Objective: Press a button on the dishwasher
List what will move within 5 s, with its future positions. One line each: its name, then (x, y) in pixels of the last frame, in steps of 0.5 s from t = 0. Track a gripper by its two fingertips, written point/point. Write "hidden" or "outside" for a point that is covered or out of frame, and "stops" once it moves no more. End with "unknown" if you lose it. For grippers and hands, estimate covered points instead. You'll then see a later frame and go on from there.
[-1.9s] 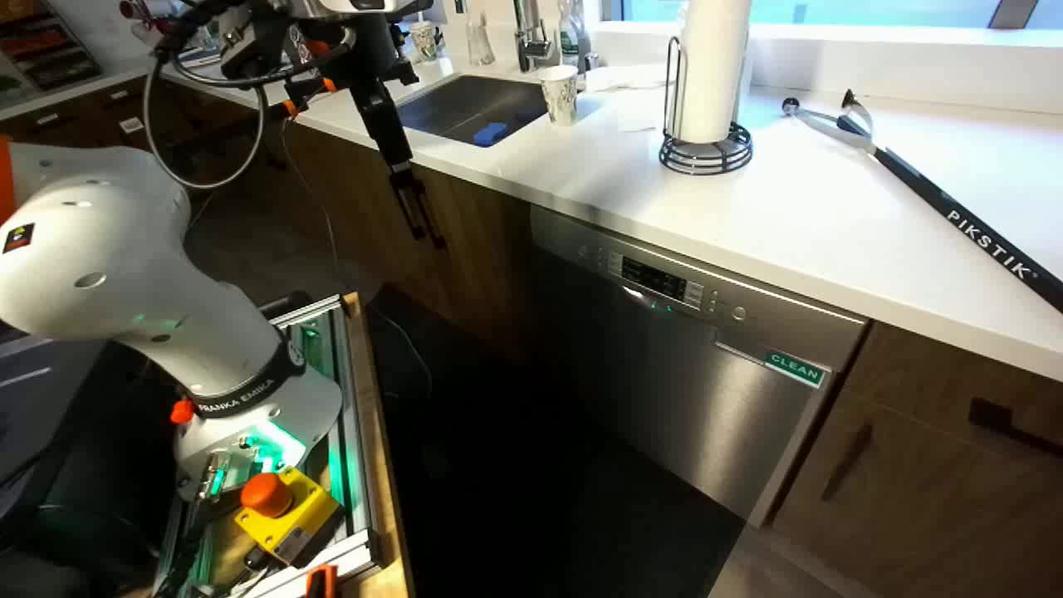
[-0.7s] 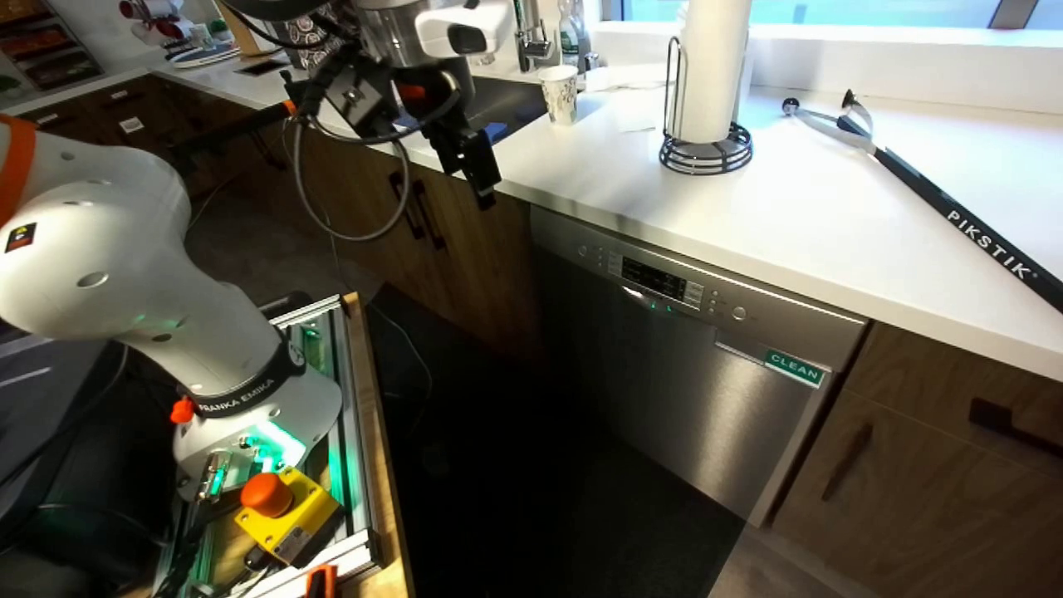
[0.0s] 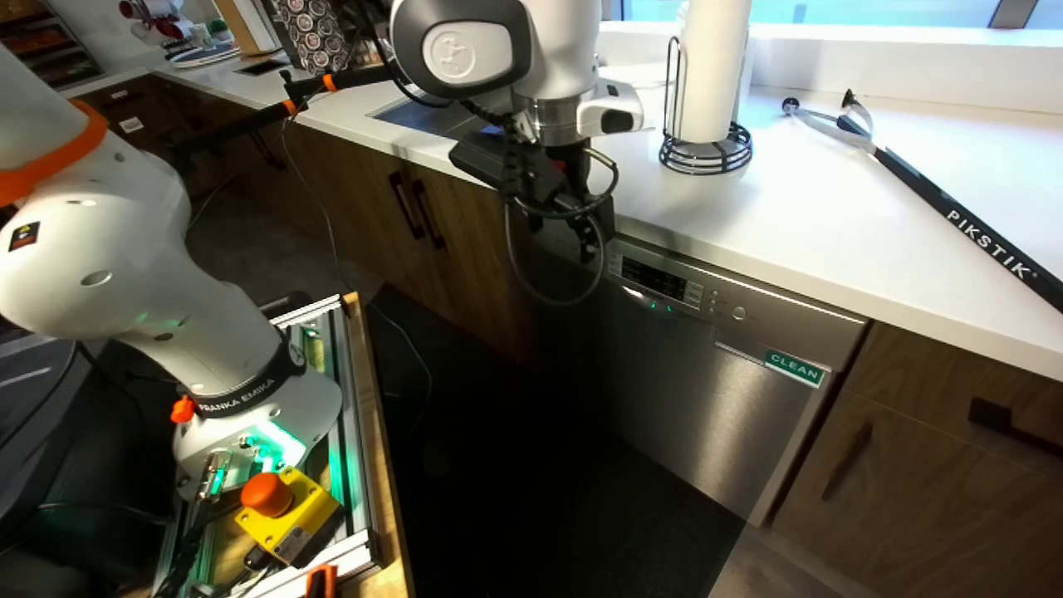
gripper: (585, 260)/(537, 233) (647, 289)/(597, 261) (674, 300)/(627, 266) (678, 301)/(632, 266) (704, 339)/(653, 302) (720, 369)/(670, 330) (729, 376)/(676, 342) (722, 367)/(694, 353) (725, 364)/(725, 364) (726, 361)/(726, 361) (737, 361)/(737, 360)

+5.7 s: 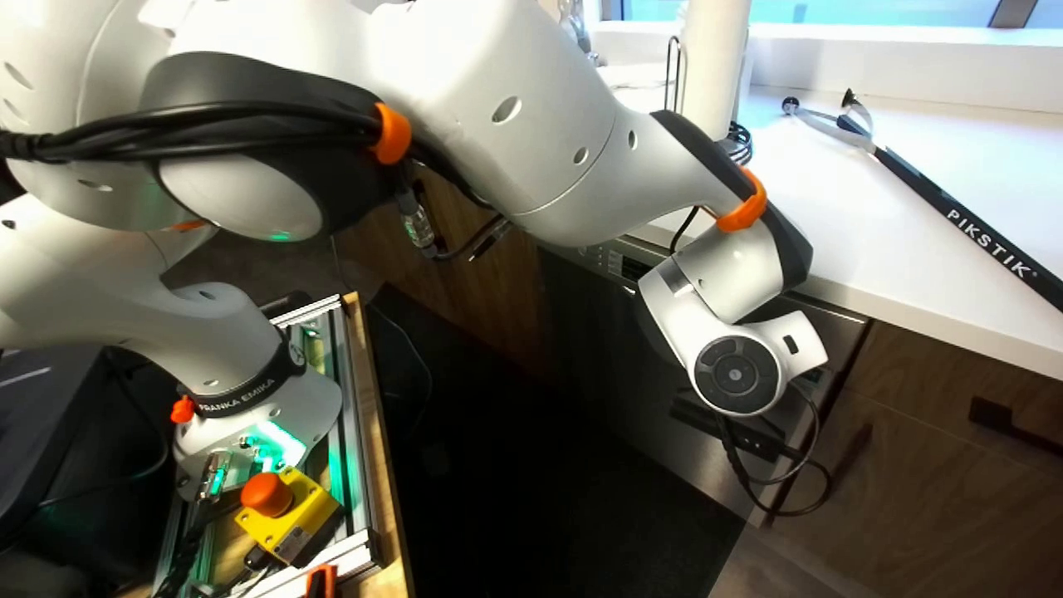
gripper: (741, 359)/(741, 359) (751, 359)/(751, 358) (786, 368)/(786, 367) (797, 386)/(796, 386) (794, 393)/(794, 393) (782, 377)/(781, 377) (783, 377)/(783, 377) (804, 380)/(803, 380) (811, 381)/(811, 381) (792, 384)/(792, 384) (769, 379)/(755, 370)

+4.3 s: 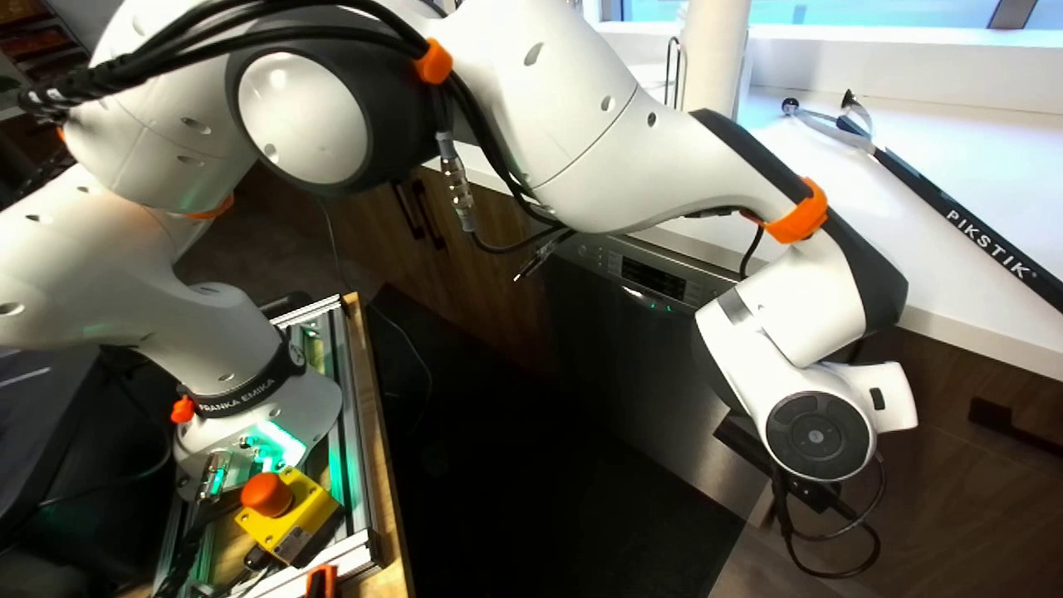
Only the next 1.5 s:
gripper: (803, 384)/(803, 384) (777, 387)/(776, 386) (772, 343)/(740, 321) (736, 299)/(695, 254)

